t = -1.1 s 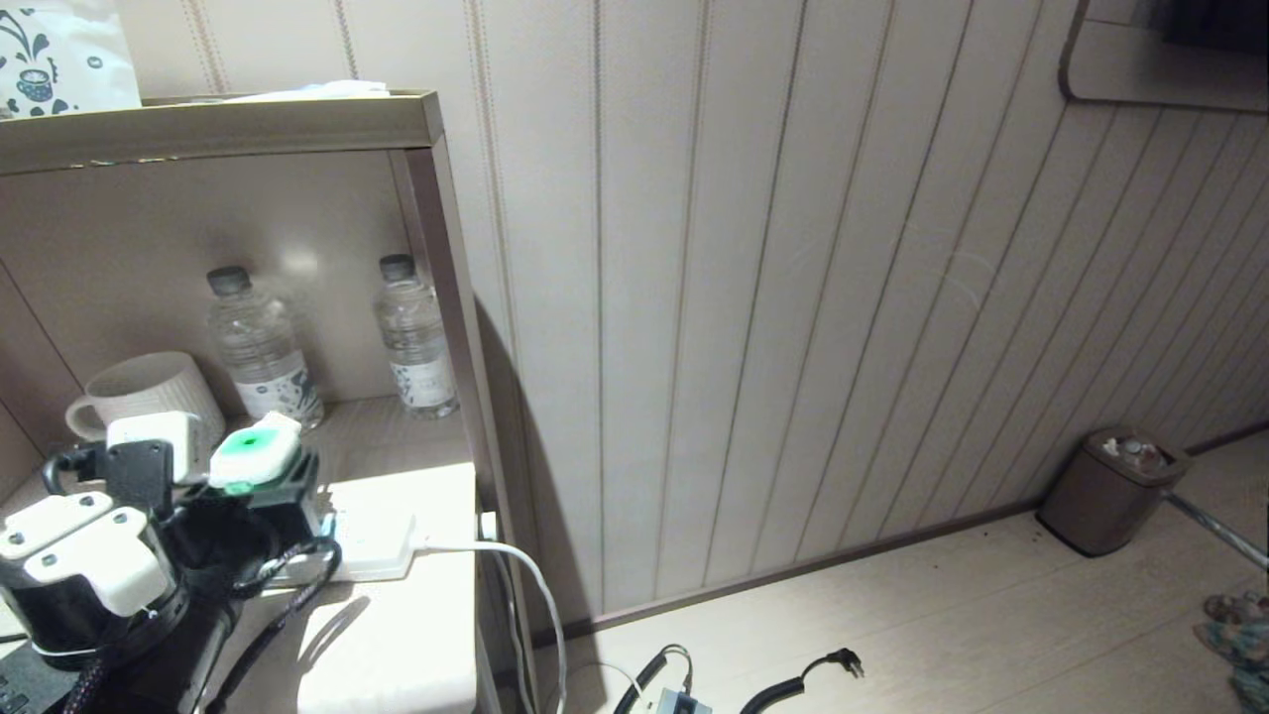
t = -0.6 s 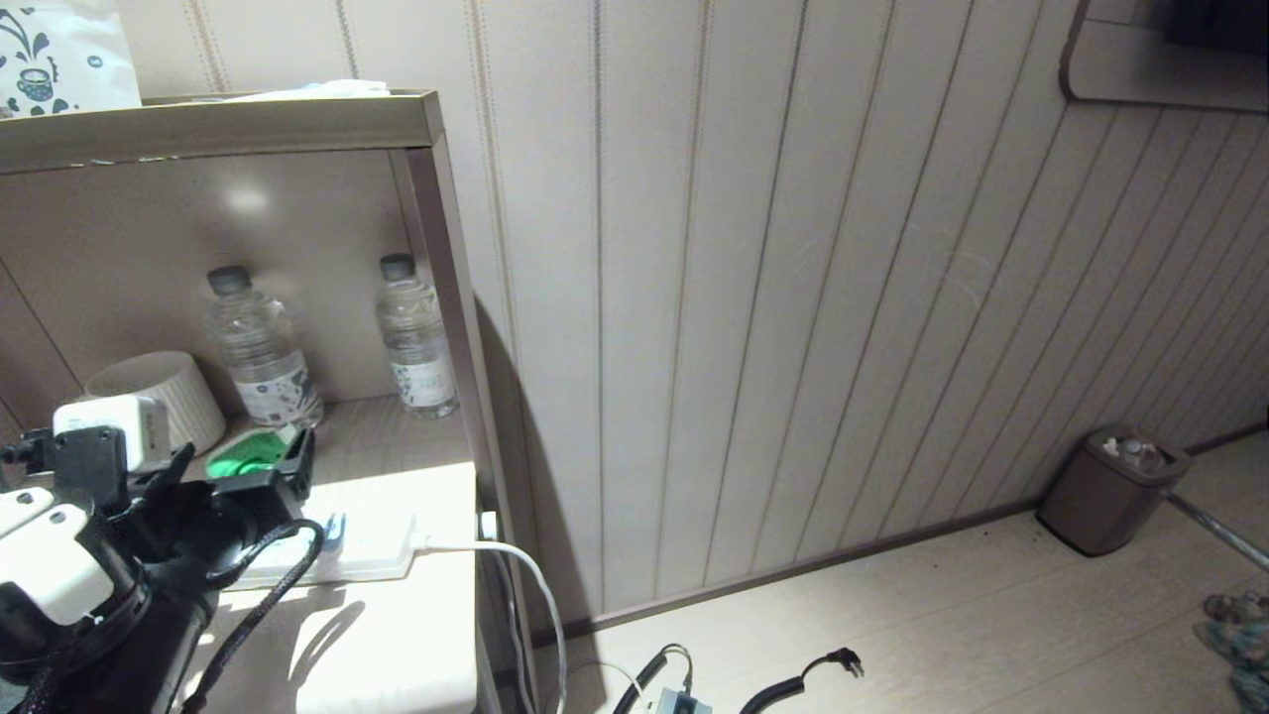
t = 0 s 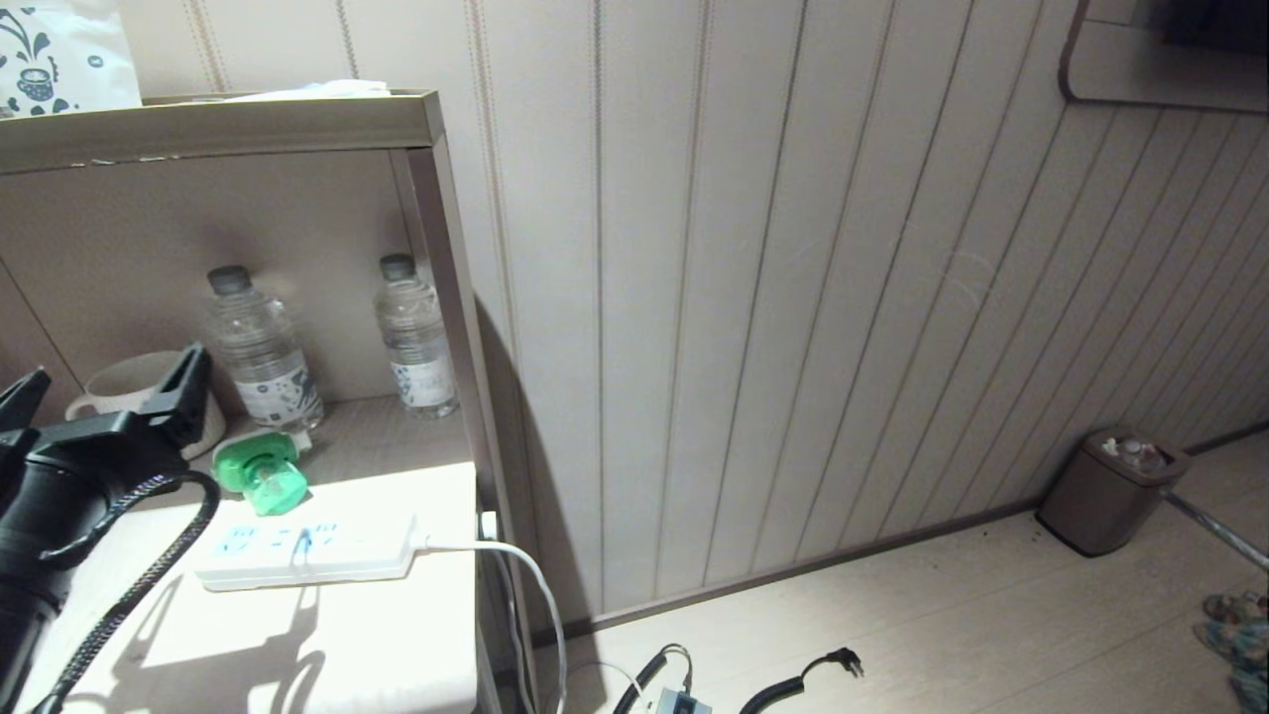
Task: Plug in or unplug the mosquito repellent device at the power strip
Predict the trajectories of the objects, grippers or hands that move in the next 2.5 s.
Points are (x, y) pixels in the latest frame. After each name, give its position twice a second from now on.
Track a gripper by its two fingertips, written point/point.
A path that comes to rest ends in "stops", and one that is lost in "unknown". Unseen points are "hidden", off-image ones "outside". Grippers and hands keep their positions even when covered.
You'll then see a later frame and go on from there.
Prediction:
robot's left gripper: (50, 380)/(203, 351) outside outside outside outside outside

